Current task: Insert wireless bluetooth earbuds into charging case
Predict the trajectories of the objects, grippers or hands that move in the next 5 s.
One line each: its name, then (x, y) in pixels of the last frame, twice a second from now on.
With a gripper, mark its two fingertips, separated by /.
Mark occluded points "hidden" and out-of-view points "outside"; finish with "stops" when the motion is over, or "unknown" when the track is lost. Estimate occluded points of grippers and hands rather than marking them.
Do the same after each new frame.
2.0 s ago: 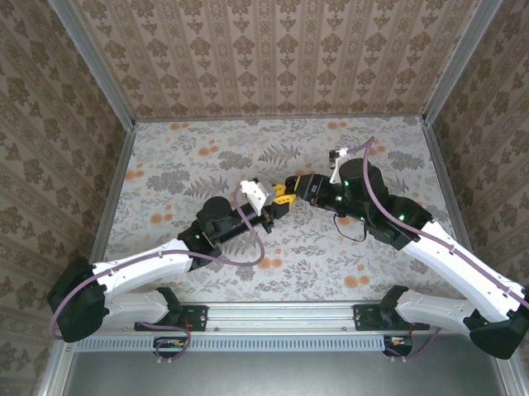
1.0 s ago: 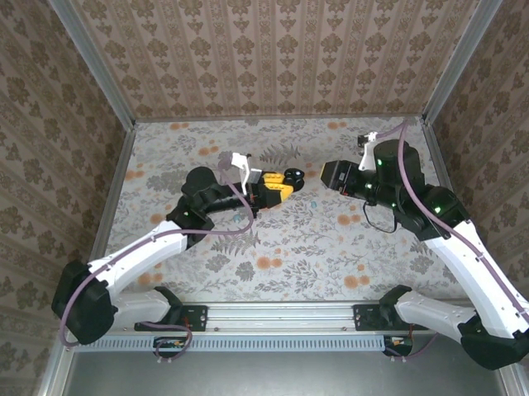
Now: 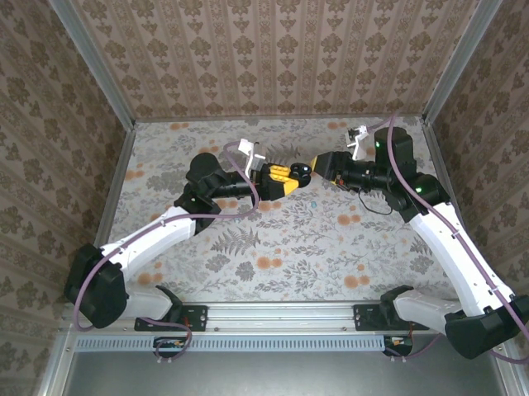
black charging case: (300, 175) (298, 173) (297, 174) (272, 168) (230, 185) (212, 193) (219, 193) (215, 197) (215, 197) (215, 197) hidden
robot's left gripper: (298, 178)/(298, 181) (296, 176)/(296, 179) (295, 174)/(296, 177) (268, 168)/(270, 170) (203, 188)/(205, 187) (209, 198)/(211, 196) (216, 196)/(221, 193) (199, 188)/(209, 185) (253, 192)/(267, 196) (257, 191)/(273, 197) (261, 191)/(273, 196)
robot's right gripper: (309, 165)/(317, 170) (308, 165)/(315, 170) (306, 167)/(312, 172) (308, 174)/(316, 179) (302, 187)/(313, 192) (270, 199)/(283, 200) (270, 203)/(283, 203) (283, 204)/(297, 205) (321, 202)/(335, 206) (329, 200)/(343, 205) (329, 200)/(343, 205)

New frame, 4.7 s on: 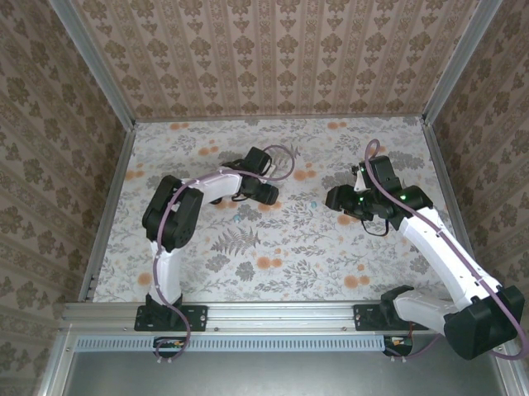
light blue charging case: hidden hidden (272, 188) (281, 194) (284, 202) (282, 203) (279, 200) (279, 185) (279, 174) stops
robot's left gripper: (258, 192)/(274, 197) (261, 194)/(270, 198) (269, 188)/(275, 194) (280, 196)/(283, 204) (281, 202)/(284, 210) (279, 201)/(282, 210) (249, 166)/(260, 184) (263, 162)/(270, 178) (276, 164)/(280, 179) (281, 166)/(284, 181) (281, 168)/(285, 182)
robot's right gripper: (329, 200)/(343, 205) (327, 198)/(340, 204) (320, 193)/(331, 200) (293, 190)/(305, 196) (284, 195)/(296, 201) (282, 196)/(287, 199) (284, 187)/(287, 191) (285, 172)/(287, 177) stops

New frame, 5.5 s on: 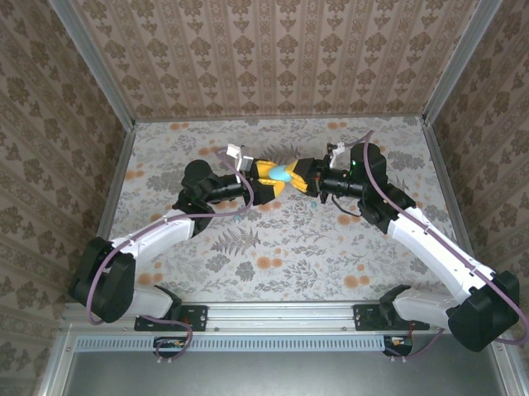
light blue charging case: (280, 173) (281, 173) (281, 173) (281, 173) (281, 174) (281, 175) (275, 180) (271, 190) stops
robot's left gripper: (282, 169)/(285, 182) (282, 172)/(284, 181) (282, 170)/(285, 181) (283, 171)/(285, 181) (284, 171)/(286, 183) (284, 172)/(286, 180) (275, 177)/(276, 186) (272, 190)/(272, 200) stops
robot's right gripper: (288, 169)/(289, 174) (288, 169)/(289, 174) (288, 170)/(289, 175) (288, 170)/(289, 175) (288, 170)/(289, 175) (289, 166)/(291, 178) (306, 156)/(314, 162) (289, 199)/(299, 178) (275, 209)/(281, 188) (274, 205)/(278, 192) (277, 199)/(280, 190)

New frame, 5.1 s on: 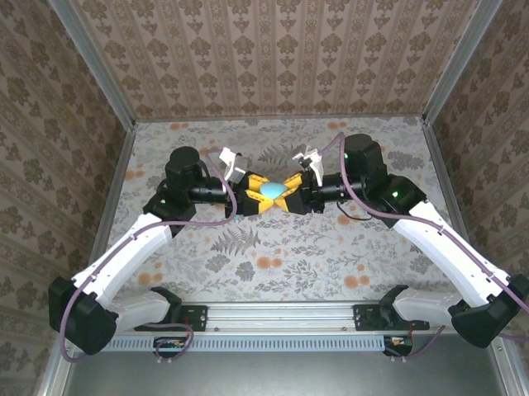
robot's right gripper: (277, 197)/(280, 189) (282, 182)/(287, 174) (285, 174)/(293, 168) (288, 174)/(297, 167) (280, 198)/(289, 184) (280, 186)/(292, 173) (283, 175)/(296, 169) (284, 178)/(296, 172) (281, 185)/(292, 176) (272, 190)/(285, 176) (271, 184)/(285, 172)

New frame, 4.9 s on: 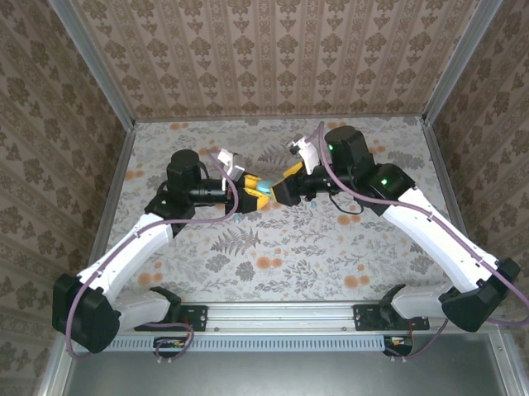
light blue charging case: (268, 189) (270, 188) (263, 180) (258, 195) (255, 203) stops
robot's left gripper: (269, 189)/(270, 197) (271, 188)/(271, 195) (264, 178)/(264, 186) (256, 198)/(257, 205) (255, 202)/(257, 210) (254, 205)/(256, 212) (255, 206)/(256, 214) (255, 205)/(256, 213) (253, 203)/(256, 215) stops
robot's right gripper: (271, 187)/(285, 174) (276, 166)/(292, 159) (274, 167)/(289, 161) (266, 203)/(279, 183) (257, 212)/(269, 191) (258, 200)/(270, 184) (254, 196)/(260, 189) (253, 195)/(256, 192) (254, 196)/(256, 192) stops

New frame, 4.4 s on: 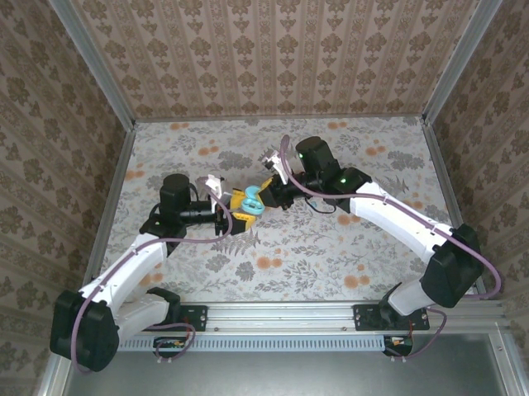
light blue charging case: (253, 201) (254, 203) (256, 205) (256, 205) (253, 202) (244, 199) (232, 202) (226, 206) (224, 209) stops
robot's left gripper: (253, 201)/(256, 217) (254, 202)/(256, 217) (256, 208)/(256, 217) (255, 208)/(256, 216) (254, 207)/(255, 215) (241, 202)/(244, 209) (228, 206)/(233, 213) (223, 210)/(228, 218) (221, 213)/(227, 221) stops
robot's right gripper: (255, 195)/(257, 192) (256, 198)/(258, 195) (257, 198)/(258, 195) (256, 201)/(259, 193) (254, 203)/(262, 187) (276, 169)/(292, 164) (259, 194)/(271, 195) (234, 211)/(245, 211) (231, 215)/(240, 215) stops

